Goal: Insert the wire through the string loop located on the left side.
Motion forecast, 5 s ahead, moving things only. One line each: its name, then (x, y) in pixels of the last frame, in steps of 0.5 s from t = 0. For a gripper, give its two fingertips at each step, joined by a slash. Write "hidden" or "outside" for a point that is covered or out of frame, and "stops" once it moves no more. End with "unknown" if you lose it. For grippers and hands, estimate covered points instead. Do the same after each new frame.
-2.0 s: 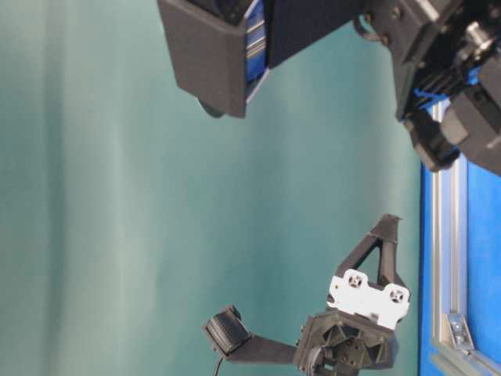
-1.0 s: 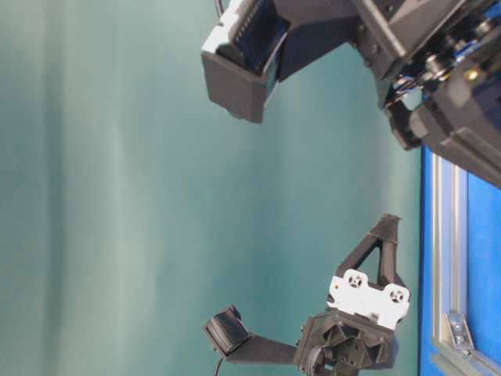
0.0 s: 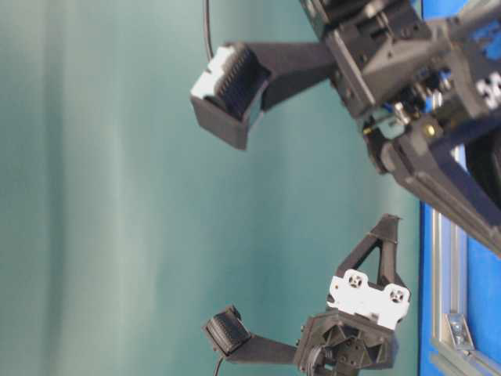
left gripper: (400, 219)/(395, 216) (400, 219)/(395, 216) (400, 219)/(395, 216) (400, 219)/(395, 216) (400, 219)/(395, 216) (400, 219)/(395, 216) (400, 219)/(395, 216) (400, 219)/(395, 216) (400, 244)/(396, 241) (401, 285)/(396, 283) (401, 317)/(396, 315)

